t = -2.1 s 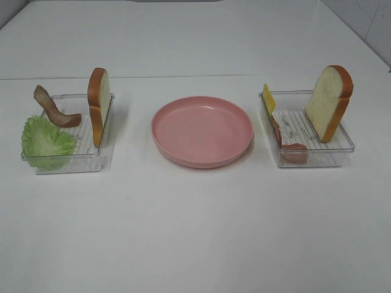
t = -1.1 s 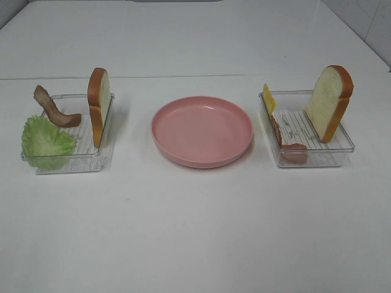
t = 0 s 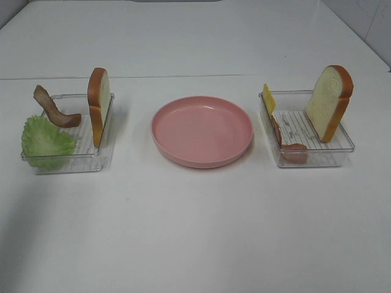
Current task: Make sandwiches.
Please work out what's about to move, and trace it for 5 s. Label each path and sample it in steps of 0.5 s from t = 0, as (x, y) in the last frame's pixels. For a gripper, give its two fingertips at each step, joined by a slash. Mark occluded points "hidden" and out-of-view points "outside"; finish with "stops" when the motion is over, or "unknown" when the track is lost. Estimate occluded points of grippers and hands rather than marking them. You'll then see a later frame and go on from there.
white bread slice: (98, 107) (98, 107) (98, 107) (98, 107) (98, 107) (96, 106) (91, 88) (114, 57) (180, 57) (202, 103) (209, 114)
left gripper: outside (1, 21)/(19, 17) (22, 49)/(89, 45) (56, 82)/(116, 81) (74, 101)/(124, 101) (84, 100)/(109, 102) (76, 75)/(100, 79) (96, 40)/(122, 43) (160, 43)/(186, 42) (184, 93)/(206, 90) (190, 108)/(213, 102)

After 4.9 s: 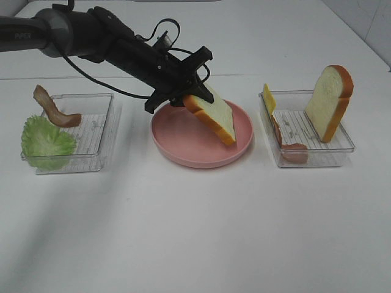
white bread slice: (210, 114) (207, 121) (205, 128) (203, 122) (199, 132) stops
left gripper: (191, 106)/(213, 101) (183, 121)/(218, 105) (175, 136)/(224, 109) (172, 109)/(219, 94) (152, 74)/(203, 70) (117, 43)/(174, 41) (47, 36)/(94, 34) (0, 46)/(1, 42) outside (0, 128)/(45, 118) (3, 135)/(50, 125)

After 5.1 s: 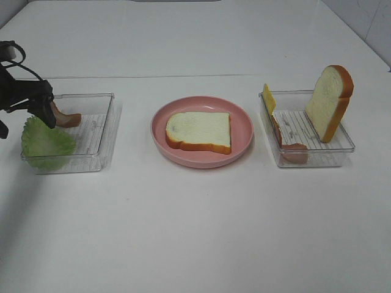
green lettuce leaf: (47, 142) (47, 142) (58, 124) (69, 105) (115, 82) (186, 69) (225, 106) (216, 125) (207, 128) stops
left gripper: (5, 138)/(53, 128) (22, 138)/(42, 134) (37, 117)/(51, 115) (52, 95)/(60, 94) (101, 71)/(107, 70) (174, 59)/(182, 56) (211, 97)/(218, 94) (198, 119)/(205, 117) (181, 126)/(200, 119) (170, 110)/(211, 96) (146, 60)/(197, 52)

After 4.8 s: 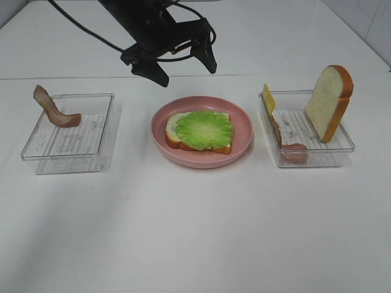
brown bacon strip: (54, 111) (54, 111) (54, 111) (54, 111) (54, 111) (54, 111) (54, 111) (54, 111) (54, 111) (54, 111) (59, 84)
left gripper: (166, 86)/(214, 73) (133, 43)/(186, 38) outside (3, 29)/(59, 23) (1, 57)/(36, 49) (0, 86)/(30, 76) (7, 98)/(49, 87) (15, 107)/(61, 96) (26, 107)/(58, 99) (42, 99)/(49, 98) (55, 67)/(60, 67)

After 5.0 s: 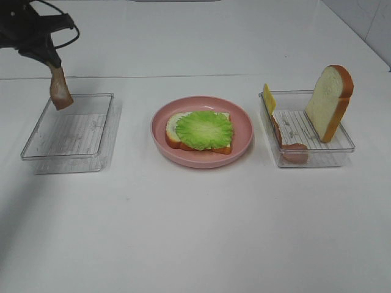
brown bacon strip: (59, 84) (123, 50) (202, 72) (231, 105) (217, 114) (204, 124) (197, 128) stops
left gripper: (55, 67)/(60, 67) (118, 32)/(124, 32) (194, 54)/(201, 54) (221, 88)/(232, 89) (195, 99)/(220, 100) (170, 111)/(209, 112) (161, 79)/(211, 78) (133, 29)/(191, 28) (50, 13)/(117, 17) outside outside

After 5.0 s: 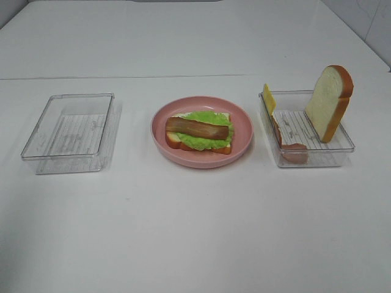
right gripper: outside outside outside outside outside outside outside outside outside (317, 105)/(384, 88) (287, 102)/(348, 87)

